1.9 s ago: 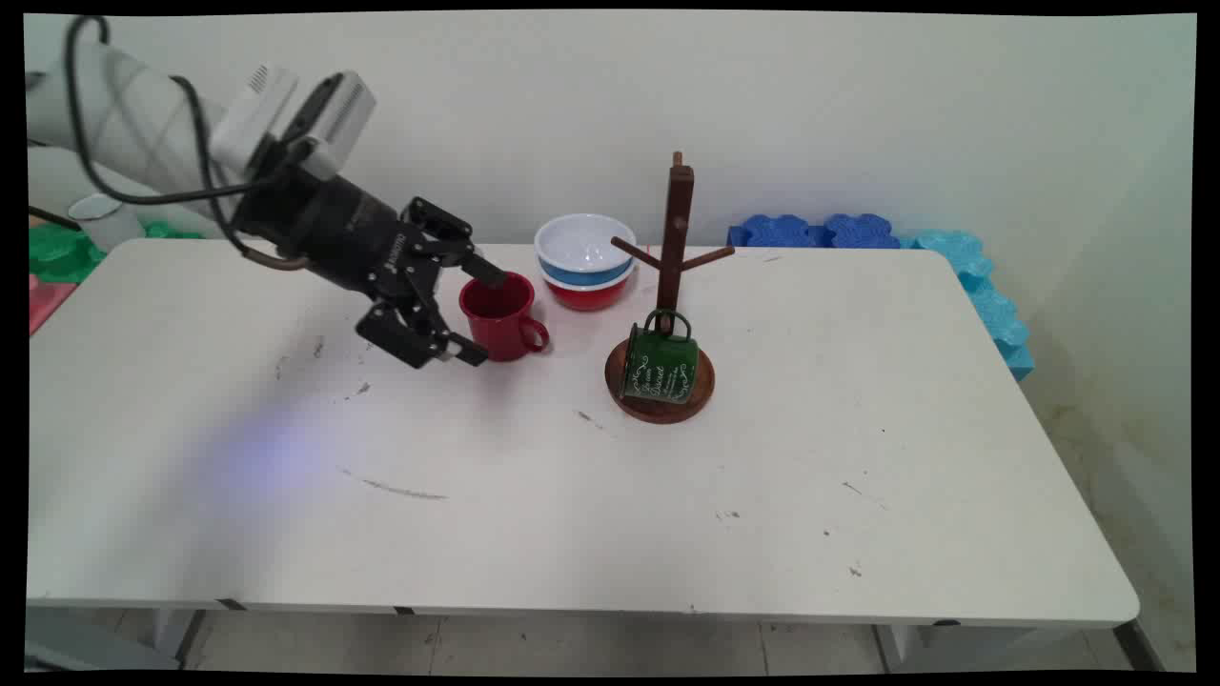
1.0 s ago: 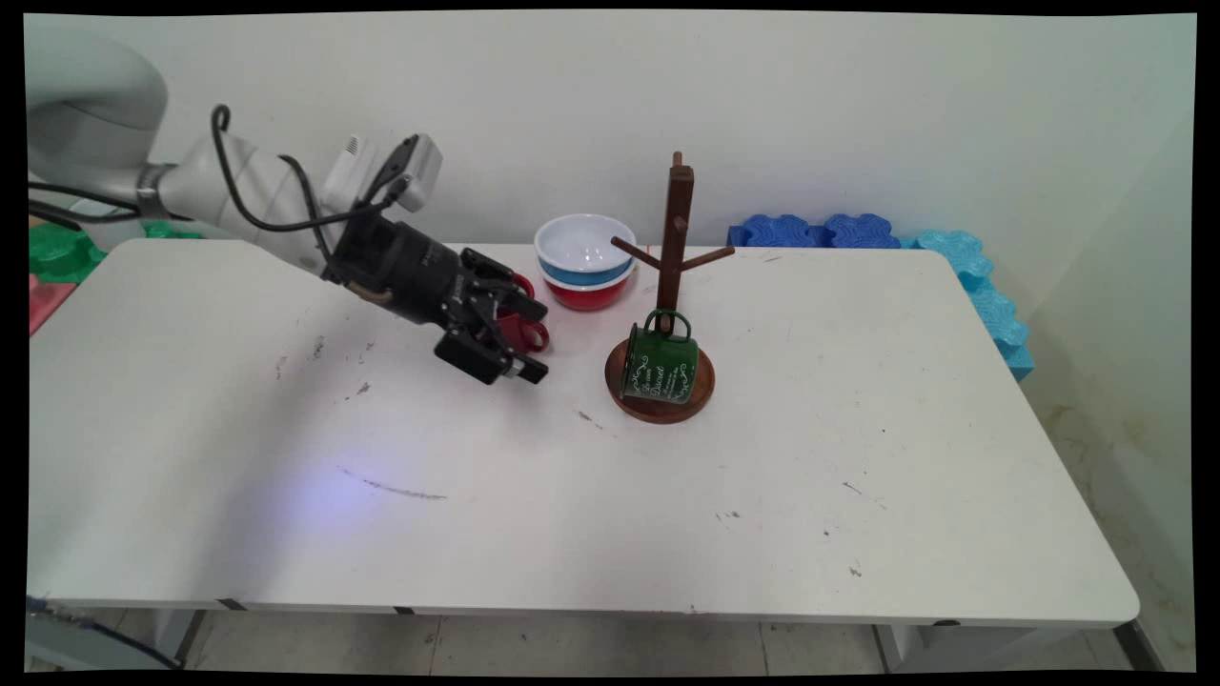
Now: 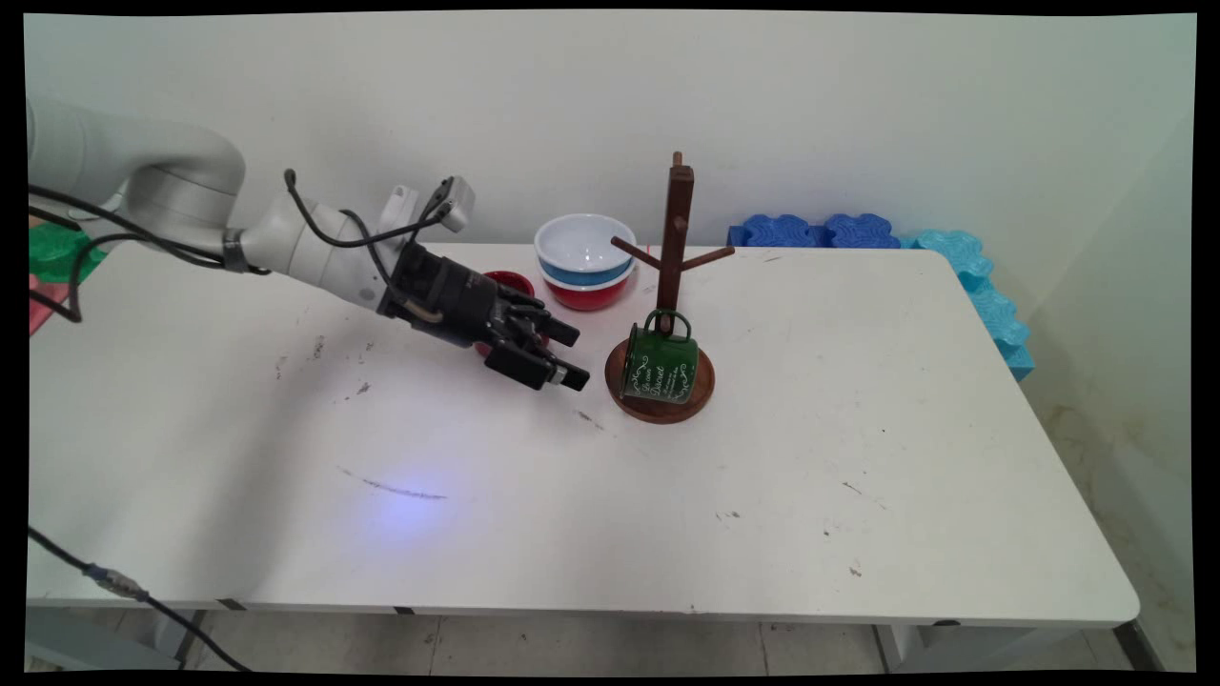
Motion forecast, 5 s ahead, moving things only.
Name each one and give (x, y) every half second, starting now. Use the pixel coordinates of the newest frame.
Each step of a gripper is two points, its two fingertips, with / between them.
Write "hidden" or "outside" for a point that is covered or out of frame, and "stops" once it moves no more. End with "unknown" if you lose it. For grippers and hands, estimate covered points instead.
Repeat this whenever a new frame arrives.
black robot gripper: (585, 381)/(576, 337) (606, 383)/(596, 345) (628, 381)/(620, 350) (647, 379)/(641, 352) (658, 374)/(652, 354) (662, 370)/(660, 358) (663, 372)/(661, 360) (664, 373)/(662, 362) (665, 375)/(663, 364) (660, 383)/(660, 371) (645, 388)/(645, 376)

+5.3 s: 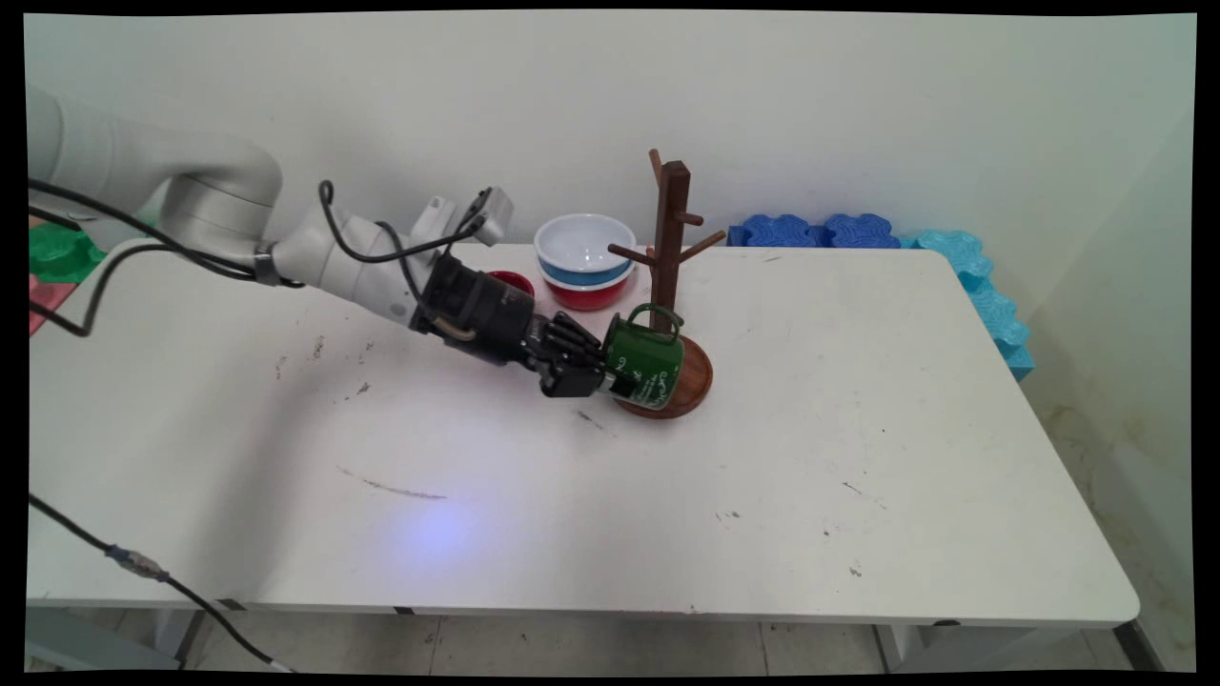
green mug: (644, 360) (603, 347) (561, 334) (522, 324) (488, 319) (456, 327) (437, 339) (431, 350) (429, 356) stops
black robot gripper: (633, 389)/(633, 377) (589, 378)/(591, 367) (546, 367)/(549, 357) (504, 358)/(508, 349) (467, 353)/(473, 344) (437, 361)/(443, 351) (417, 372)/(423, 362) (412, 381)/(418, 371) (412, 387)/(417, 377) stops

